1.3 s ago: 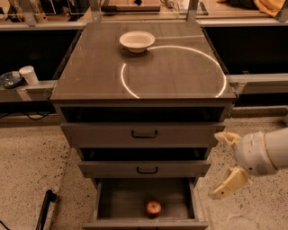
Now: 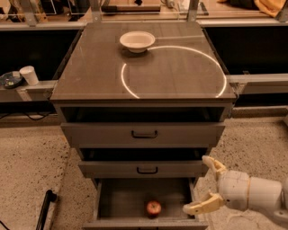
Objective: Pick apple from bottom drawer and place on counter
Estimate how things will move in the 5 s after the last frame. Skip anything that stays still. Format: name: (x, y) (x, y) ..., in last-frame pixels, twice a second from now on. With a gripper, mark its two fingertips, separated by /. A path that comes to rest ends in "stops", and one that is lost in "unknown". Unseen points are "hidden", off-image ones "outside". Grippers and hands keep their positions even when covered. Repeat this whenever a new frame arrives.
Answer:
white robot gripper with yellow fingers: (203, 158)/(184, 209) (194, 160)/(168, 212) (187, 159)/(163, 214) (176, 167)/(157, 224) (167, 178)/(154, 228) (163, 183)/(153, 228) (165, 179)/(157, 228) (163, 179)/(159, 226) (161, 183)/(159, 223) (160, 187)/(158, 222) (159, 192)/(158, 222)

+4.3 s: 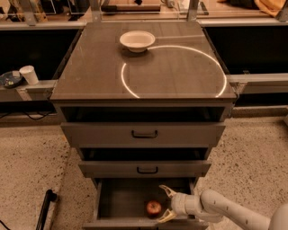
white robot gripper with yellow fingers: (160, 186)/(158, 221) (160, 190)/(158, 223) (158, 195)/(157, 222) (158, 195)/(157, 215) (160, 188)/(158, 221) (161, 185)/(158, 221) (157, 189)/(155, 209) (153, 191)/(151, 210) (151, 193)/(149, 216) (149, 194)/(148, 217) (150, 197)/(149, 218)

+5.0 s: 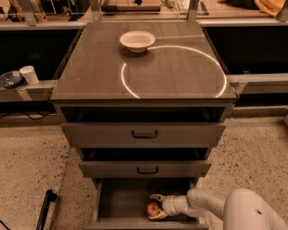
red apple: (153, 209) (155, 209) (158, 207) (163, 206) (163, 206) (171, 205) (182, 207) (198, 188) (205, 178) (208, 172) (217, 155)
white robot gripper with yellow fingers: (150, 197)/(149, 218) (153, 198)/(151, 218) (157, 197)/(155, 216) (161, 196)/(159, 217) (162, 195)/(159, 217) (169, 193)/(168, 217) (179, 193)/(180, 221) (193, 174)/(196, 204) (200, 163)/(204, 194) (203, 156)/(207, 188) (211, 139)/(215, 173)

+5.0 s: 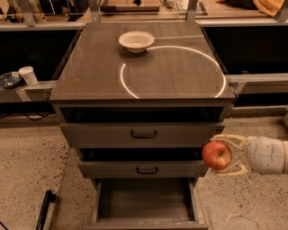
red apple: (217, 155) (228, 132) (220, 94) (205, 88) (201, 89) (186, 92) (172, 89) (169, 86) (157, 77) (155, 75) (153, 77)
white robot gripper with yellow fingers: (211, 139)/(215, 173) (221, 115)/(224, 151) (213, 79)/(214, 113) (198, 72)/(199, 106) (194, 74)/(196, 107) (181, 78)/(181, 108) (169, 76)/(166, 102) (167, 74)/(162, 100) (155, 66)/(148, 90) (154, 64)/(146, 88) (153, 66)/(144, 89)

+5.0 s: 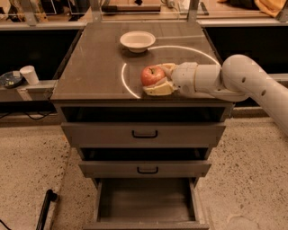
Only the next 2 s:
white robot gripper with yellow fingers: (153, 66)/(144, 89) (155, 65)/(144, 87) (160, 59)/(147, 87) (167, 52)/(150, 89) (173, 44)/(154, 91)

